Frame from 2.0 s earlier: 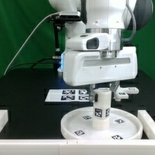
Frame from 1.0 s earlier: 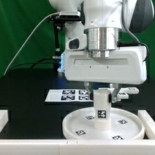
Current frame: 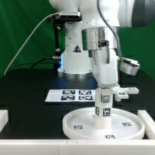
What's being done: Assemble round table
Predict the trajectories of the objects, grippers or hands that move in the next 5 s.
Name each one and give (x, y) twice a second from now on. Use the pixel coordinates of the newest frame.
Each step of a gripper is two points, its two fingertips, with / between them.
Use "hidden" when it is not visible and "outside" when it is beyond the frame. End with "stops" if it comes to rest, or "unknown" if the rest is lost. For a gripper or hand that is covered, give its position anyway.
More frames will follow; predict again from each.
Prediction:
gripper: (104, 98)/(105, 101) (106, 98)/(103, 102) (109, 92)/(107, 98) (117, 81)/(116, 86) (121, 79)/(132, 83) (124, 79)/(135, 83) (128, 75)/(144, 79) (126, 76)/(142, 81) (123, 77)/(140, 83) (121, 76)/(138, 81) (119, 78)/(137, 83)

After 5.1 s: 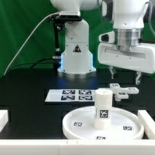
white cross-shaped table base: (118, 91) (118, 91) (118, 91) (119, 91) (119, 91) (119, 91) (118, 82) (116, 74) (115, 67) (115, 67) (107, 71)
gripper: (117, 79)/(135, 83) (115, 84)/(133, 88) (114, 86)/(131, 90) (113, 86)/(130, 91) (111, 89)/(129, 94) (114, 90)/(126, 93) (115, 73)/(129, 75) (116, 61)/(130, 64) (106, 65)/(123, 67) (107, 65)/(125, 67) (98, 69)/(117, 71)

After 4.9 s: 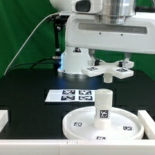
white cross-shaped table base: (108, 69) (104, 78) (104, 82) (103, 86) (103, 88) (104, 88) stops
gripper: (99, 67)/(118, 69) (95, 77)/(114, 79) (95, 82)/(114, 85) (94, 86)/(113, 89) (94, 86)/(113, 89) (96, 86)/(111, 91) (100, 86)/(110, 91) (105, 86)/(105, 92) (104, 81)/(109, 88) (98, 76)/(118, 79) (92, 76)/(120, 78)

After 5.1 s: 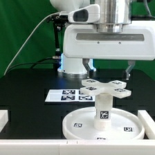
gripper: (93, 77)/(122, 79) (92, 81)/(120, 82) (90, 86)/(117, 87) (92, 89)/(114, 90) (94, 88)/(112, 91) (100, 87)/(111, 92) (102, 87)/(109, 94) (101, 75)/(118, 80) (100, 77)/(128, 78) (92, 81)/(119, 80) (91, 86)/(118, 85)

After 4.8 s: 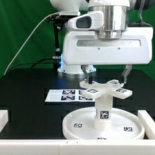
gripper: (92, 84)/(118, 83) (89, 89)/(116, 89) (93, 89)/(112, 90) (96, 88)/(113, 91) (101, 87)/(108, 92) (100, 86)/(109, 93) (98, 76)/(120, 80) (97, 77)/(125, 78) (93, 85)/(118, 83) (91, 86)/(116, 84) (92, 88)/(117, 87)

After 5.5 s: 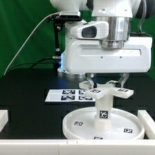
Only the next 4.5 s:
gripper: (94, 91)/(118, 90) (95, 90)/(114, 91) (97, 89)/(113, 93) (101, 88)/(109, 93) (102, 88)/(107, 94) (100, 80)/(111, 85) (97, 78)/(123, 80) (91, 83)/(119, 83) (88, 85)/(116, 85) (91, 89)/(118, 89)

